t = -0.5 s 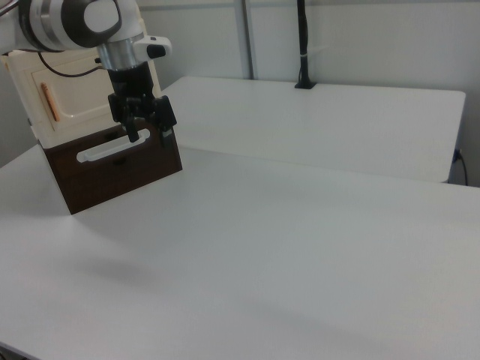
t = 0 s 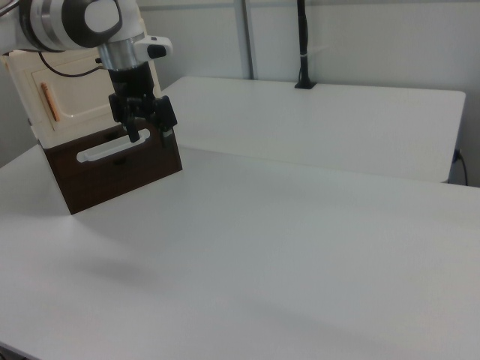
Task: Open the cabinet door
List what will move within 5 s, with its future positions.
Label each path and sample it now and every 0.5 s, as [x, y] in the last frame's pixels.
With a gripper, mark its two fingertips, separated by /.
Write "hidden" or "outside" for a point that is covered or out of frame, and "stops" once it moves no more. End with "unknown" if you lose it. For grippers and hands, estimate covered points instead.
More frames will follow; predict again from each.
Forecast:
gripper: [167, 146]/[138, 142] [167, 146]/[138, 142] [162, 142]/[132, 138] [128, 124]/[96, 123] [94, 107]/[58, 107] [81, 102]/[43, 107] [75, 98]/[38, 107] [64, 96]/[32, 106] [62, 91]/[35, 99] [54, 94]/[42, 98] [51, 96]/[45, 98]

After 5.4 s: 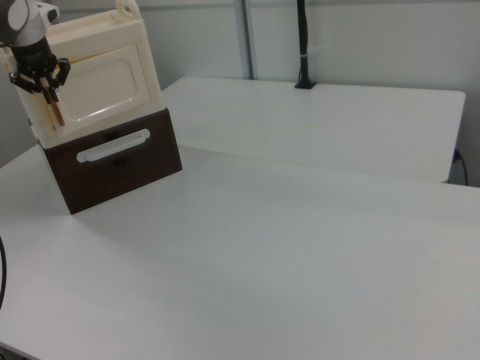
cream cabinet door with orange handle: [97, 88] [104, 90] [112, 91] [122, 92] [145, 88] [164, 85] [171, 83] [170, 83] [165, 85] stops
gripper: [55, 100]/[50, 102] [107, 103]/[73, 109] [96, 78]/[57, 84] [65, 67]/[25, 74] [78, 84]/[38, 90] [145, 94]/[107, 100] [161, 102]/[124, 108] [164, 108]/[128, 114] [176, 120]/[143, 122] [179, 135]/[147, 133] [177, 146]/[145, 142]

